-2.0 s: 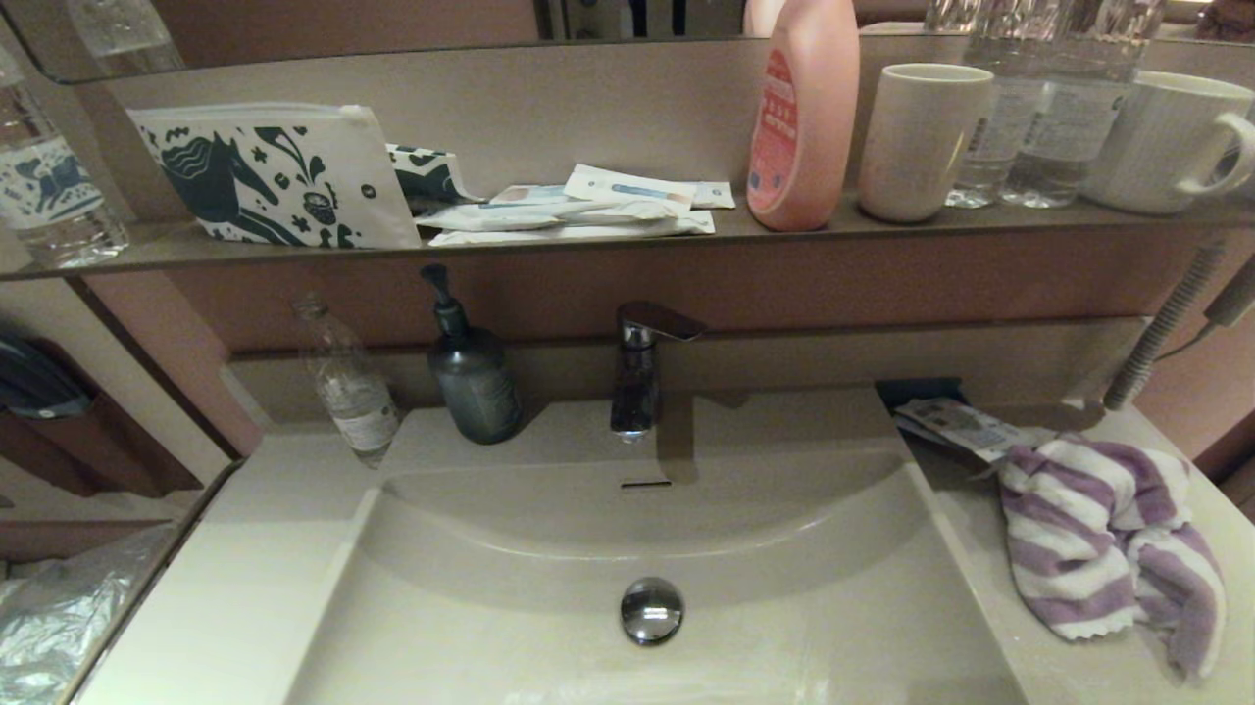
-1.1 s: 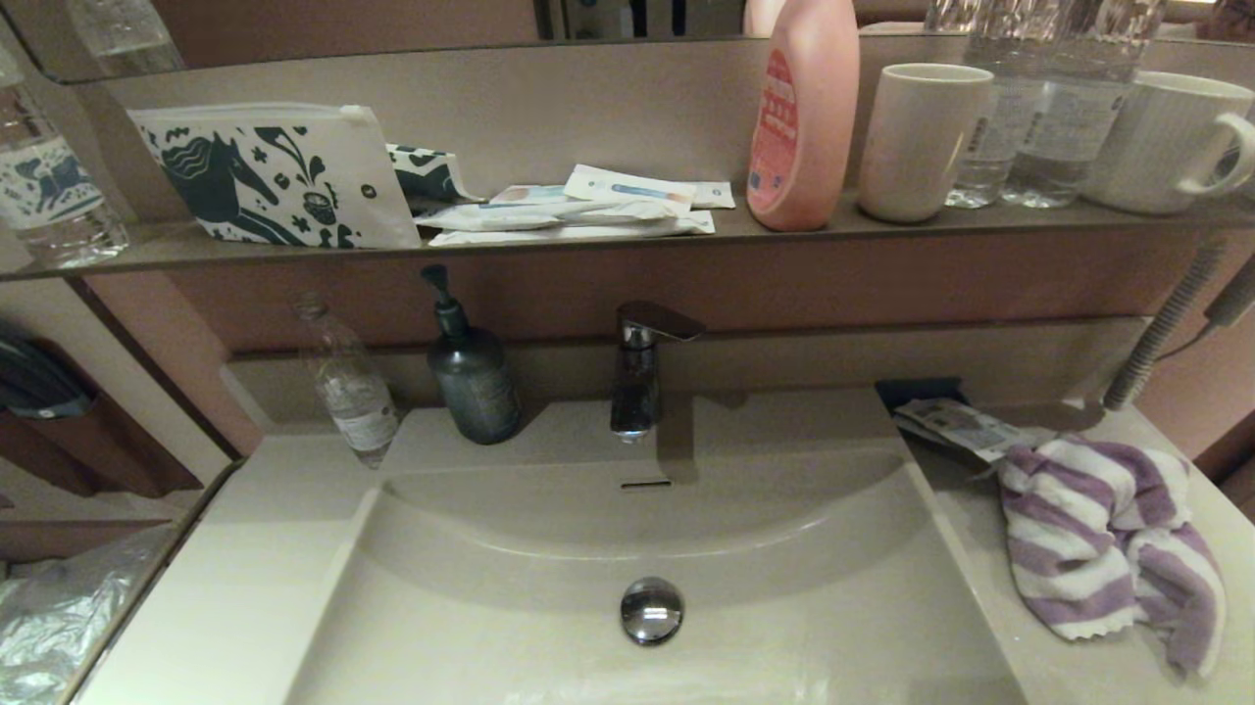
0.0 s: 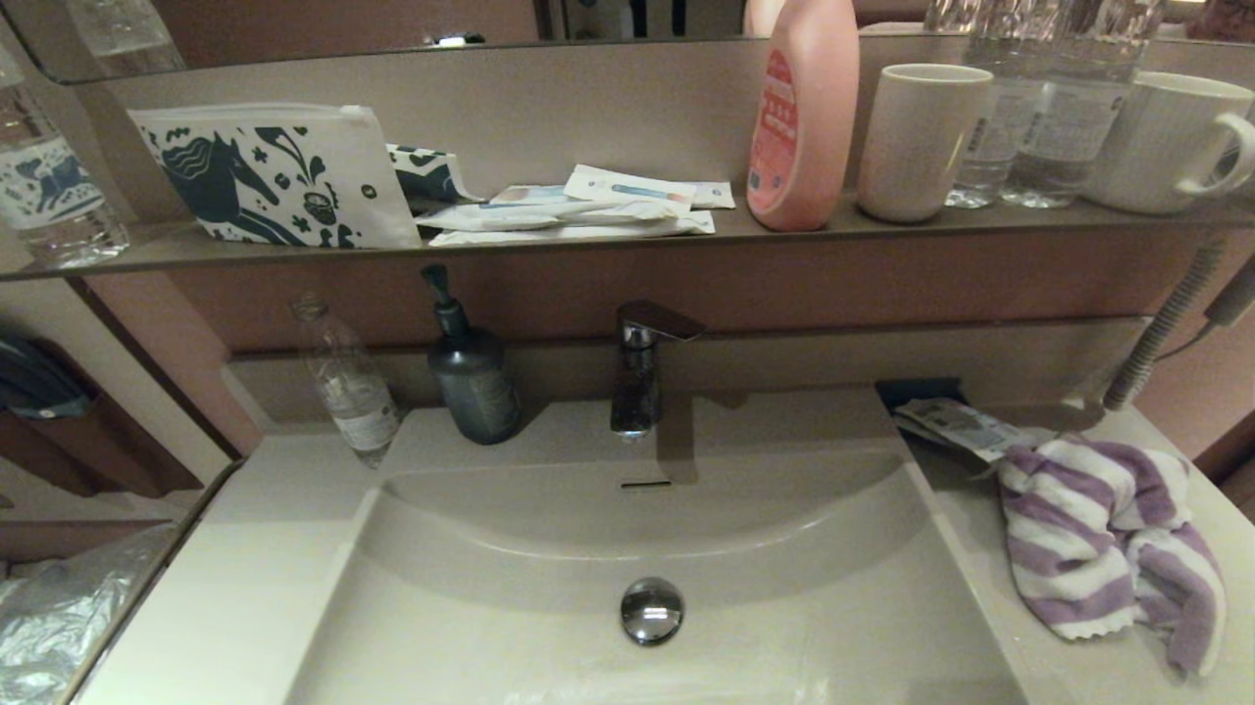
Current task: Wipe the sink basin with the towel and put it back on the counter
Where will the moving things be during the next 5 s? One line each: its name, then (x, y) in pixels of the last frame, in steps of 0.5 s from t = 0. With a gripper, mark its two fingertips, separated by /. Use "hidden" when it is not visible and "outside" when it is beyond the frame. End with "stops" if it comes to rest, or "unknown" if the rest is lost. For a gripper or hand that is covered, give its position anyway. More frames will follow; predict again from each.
robot's left gripper: outside (85, 499)/(87, 499) (343, 375)/(345, 375) (531, 371)/(533, 371) (609, 362)/(610, 362) (659, 354)/(661, 355) (674, 354)/(676, 354) (688, 322)/(690, 323) (683, 298)/(685, 298) (681, 321)/(683, 321) (675, 347)/(677, 347)

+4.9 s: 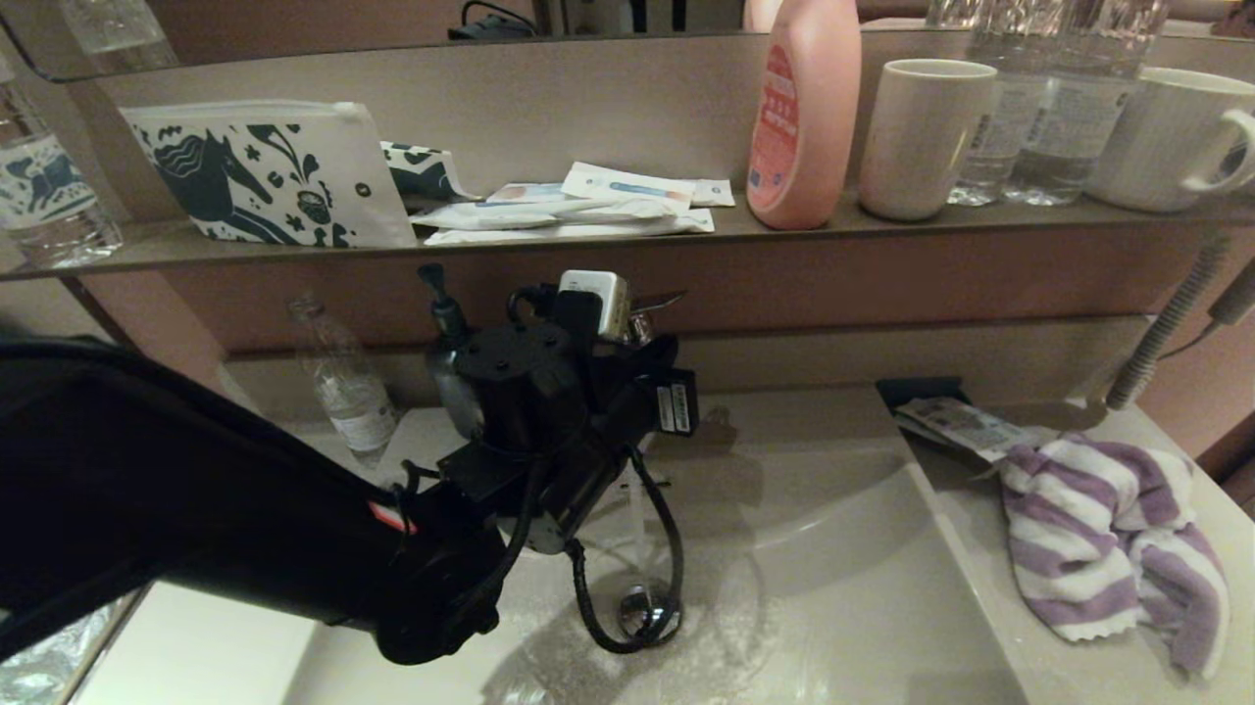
robot's left gripper: (675, 343)/(677, 344) (650, 330)/(652, 330) (637, 283)/(639, 283) (652, 268)/(653, 269) (662, 294)/(663, 294) (699, 333)/(701, 334) (682, 318)/(684, 318) (630, 371)/(631, 372) (494, 408)/(496, 408) (361, 411)/(362, 411) (186, 421)/(189, 421)

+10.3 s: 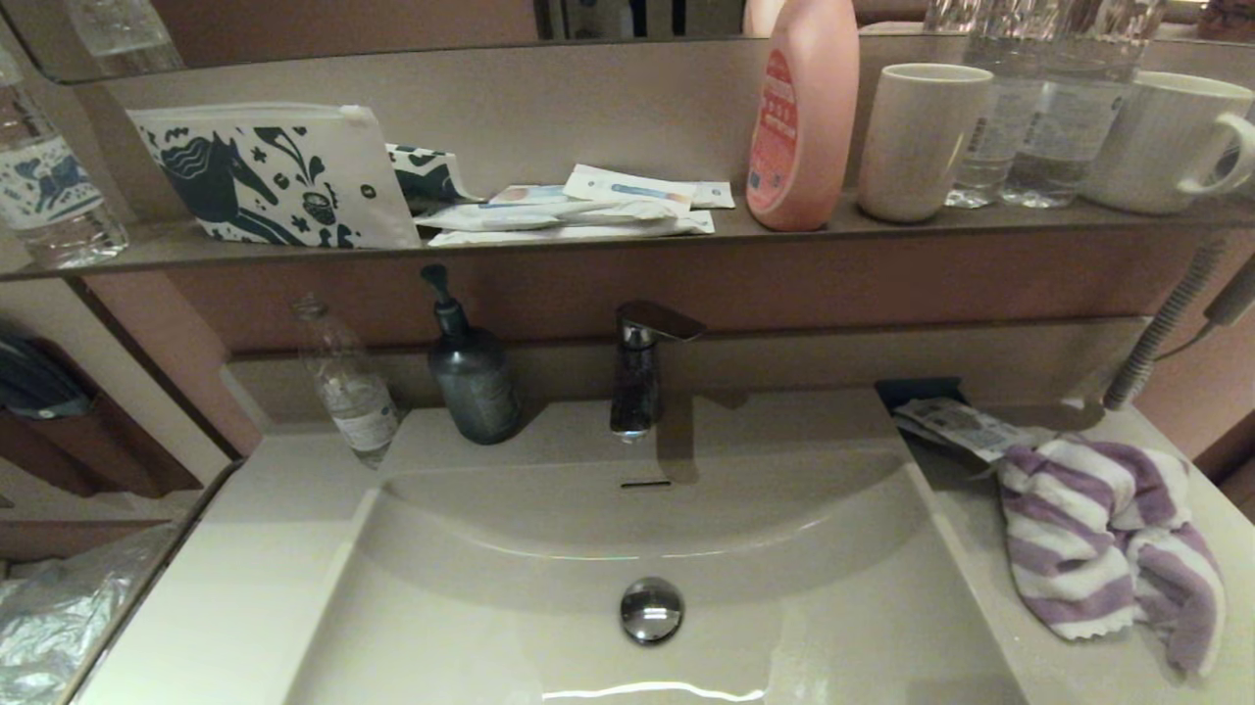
purple and white striped towel: (1108, 542) (1108, 542) (1108, 542) (1108, 542) (1108, 542) (1107, 542) (1112, 542) (1128, 550) (1119, 540) (1114, 553) (1132, 557)
white printed sachet: (963, 429) (963, 429) (963, 429) (963, 429) (963, 429) (963, 429) (965, 437) (967, 456) stops
robot's right gripper: outside outside outside (1209, 551)/outside (1108, 544)/(1204, 525) (1073, 499)/(1180, 492) (1091, 530)/(1204, 525) (1106, 550)/(1220, 544) (1061, 554)/(1155, 548) (1068, 563)/(1107, 562) (1119, 546)/(1138, 547)

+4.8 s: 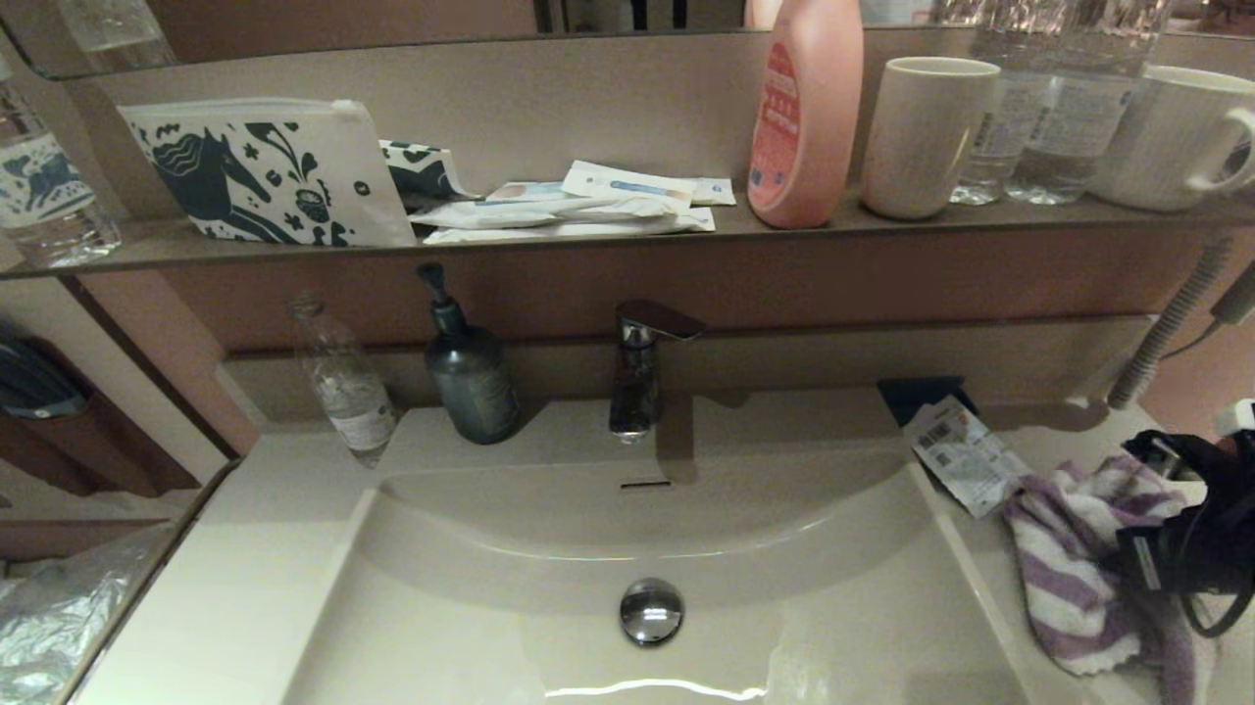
purple and white striped towel: (1112, 570) (1163, 539) (1196, 544) (1165, 556) (1023, 575) (883, 614) (827, 654) (799, 671) (741, 679) (659, 682) (577, 675)
robot's right gripper: (1094, 560)/(1112, 560) (1177, 526)/(1198, 527) outside (1239, 542)/outside (1032, 580)/(1055, 583) (884, 616)/(906, 618) (820, 661)/(840, 661) (795, 674)/(814, 672) (723, 694)/(741, 692) outside (555, 693)/(573, 689)

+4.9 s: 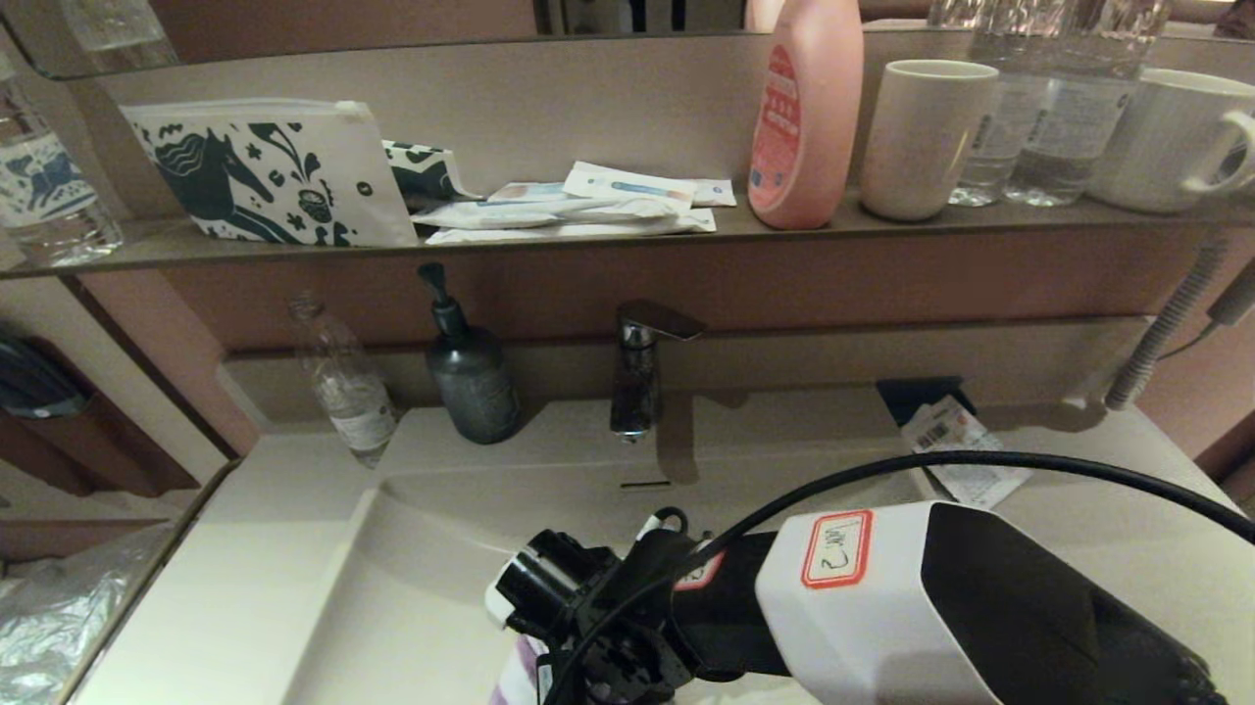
purple and white striped towel: (578, 678) (569, 660) (560, 643) (551, 626) (570, 612) (629, 590) (673, 594) (702, 613) (707, 629) (669, 638) (623, 649)
robot's right gripper: (565, 697)/(582, 693) (516, 651)/(532, 646) (547, 595)/(562, 591) (593, 552)/(606, 549) (651, 559)/(664, 556) (721, 557)/(734, 555) (796, 582)/(810, 580) (844, 637)/(858, 633) outside/(797, 703) outside/(701, 702) outside/(627, 702)

